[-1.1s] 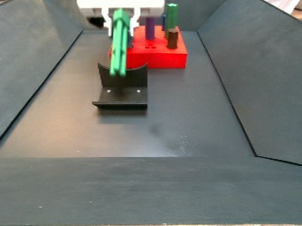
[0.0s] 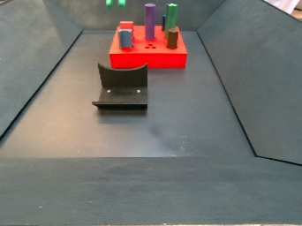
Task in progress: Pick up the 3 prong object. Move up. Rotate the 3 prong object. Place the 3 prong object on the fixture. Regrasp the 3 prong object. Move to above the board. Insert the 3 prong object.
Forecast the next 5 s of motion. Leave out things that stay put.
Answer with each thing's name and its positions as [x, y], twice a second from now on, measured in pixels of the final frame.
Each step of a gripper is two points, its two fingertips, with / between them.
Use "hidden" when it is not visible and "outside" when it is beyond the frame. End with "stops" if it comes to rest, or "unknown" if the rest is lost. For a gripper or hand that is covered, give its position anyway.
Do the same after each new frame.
green three-prong object: [116, 1] hidden hidden hidden hidden hidden hidden [148, 4] [150, 10] [151, 16] [151, 19]
gripper: outside outside outside outside outside outside outside outside outside outside/[158, 2] [152, 3]/[158, 7]

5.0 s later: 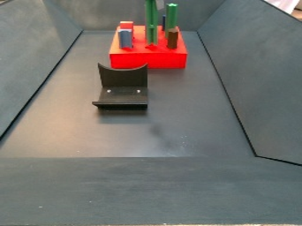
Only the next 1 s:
green three-prong object: [151, 19] [150, 23] [150, 28]
gripper: [152, 3]/[158, 7] [151, 9]/[157, 13] [151, 22]/[157, 26]

